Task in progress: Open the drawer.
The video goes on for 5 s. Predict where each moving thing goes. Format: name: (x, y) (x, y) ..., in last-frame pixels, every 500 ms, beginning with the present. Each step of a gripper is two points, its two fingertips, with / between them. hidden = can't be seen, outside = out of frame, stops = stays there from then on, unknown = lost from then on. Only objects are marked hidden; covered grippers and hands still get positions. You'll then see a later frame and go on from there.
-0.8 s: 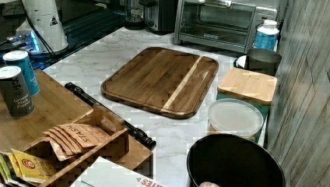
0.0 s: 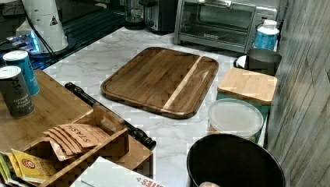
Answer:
robot gripper: outside outside (112, 48)/(143, 39) (113, 58)/(144, 49) (113, 76)/(146, 66) (107, 88)/(139, 77) (101, 100)/(133, 88) (101, 108)/(135, 96) (106, 113)/(141, 102) (103, 115)/(143, 108) (100, 116)/(144, 113)

